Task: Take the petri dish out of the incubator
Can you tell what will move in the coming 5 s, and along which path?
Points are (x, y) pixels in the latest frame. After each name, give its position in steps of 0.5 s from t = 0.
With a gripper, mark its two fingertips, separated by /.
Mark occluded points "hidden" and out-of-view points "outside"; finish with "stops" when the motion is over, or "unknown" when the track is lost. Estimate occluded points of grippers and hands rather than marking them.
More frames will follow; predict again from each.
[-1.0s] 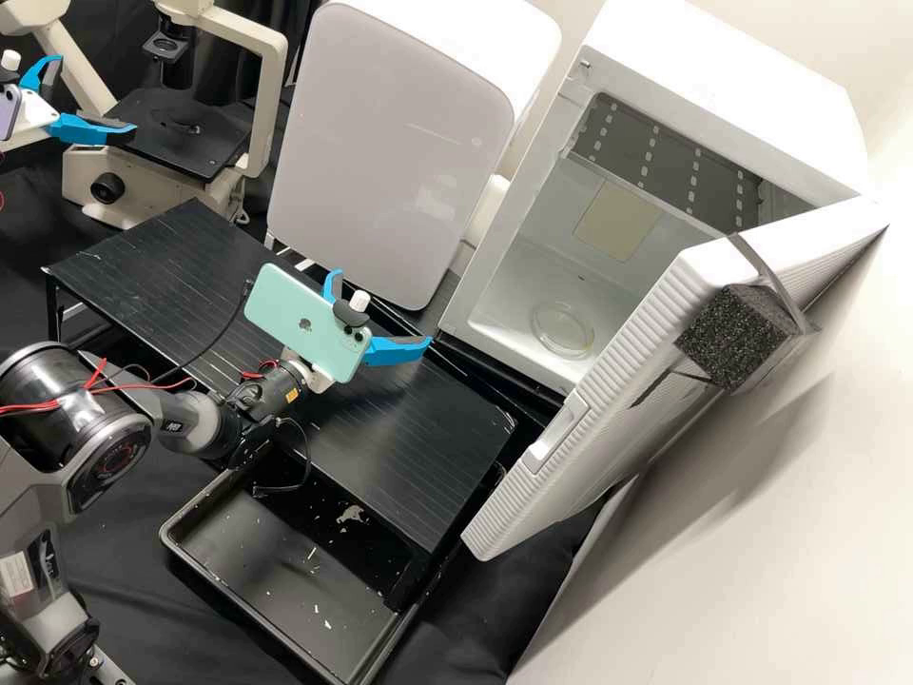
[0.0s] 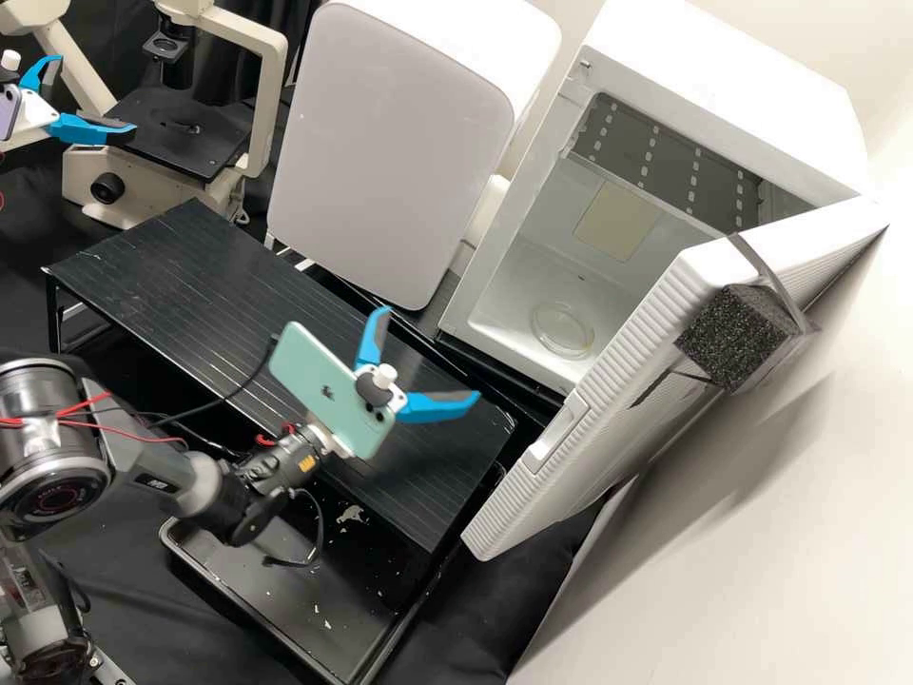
clear petri dish: (562, 328) (562, 328) (562, 328) (562, 328) (562, 328) (562, 328) (562, 328) (562, 328) (562, 328) (560, 331) (545, 345)
right gripper: (389, 307)/(479, 392) (481, 318)/(566, 408) (516, 314)/(586, 398) (528, 310)/(593, 387) (529, 305)/(598, 378) (529, 298)/(601, 368) (531, 295)/(602, 367) (530, 293)/(601, 361) (538, 297)/(601, 355) (539, 302)/(597, 351) (522, 315)/(582, 367)

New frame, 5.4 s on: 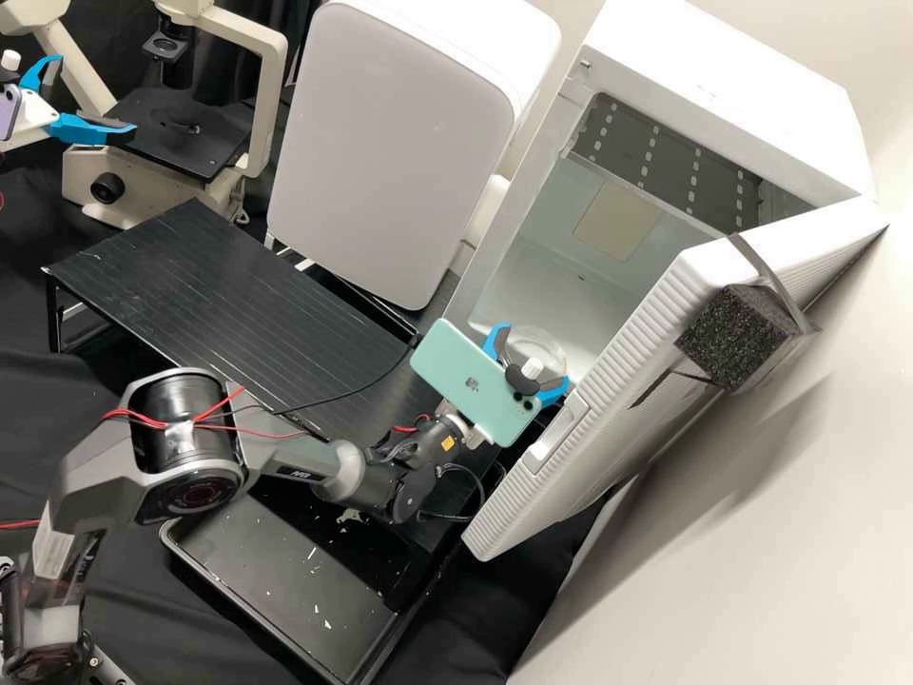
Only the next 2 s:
clear petri dish: (532, 355) (447, 352) (361, 348) (275, 344) (279, 345)
right gripper: (509, 325)/(569, 380) (419, 323)/(485, 370) (330, 322)/(401, 360) (240, 320)/(317, 350) (244, 314)/(335, 351)

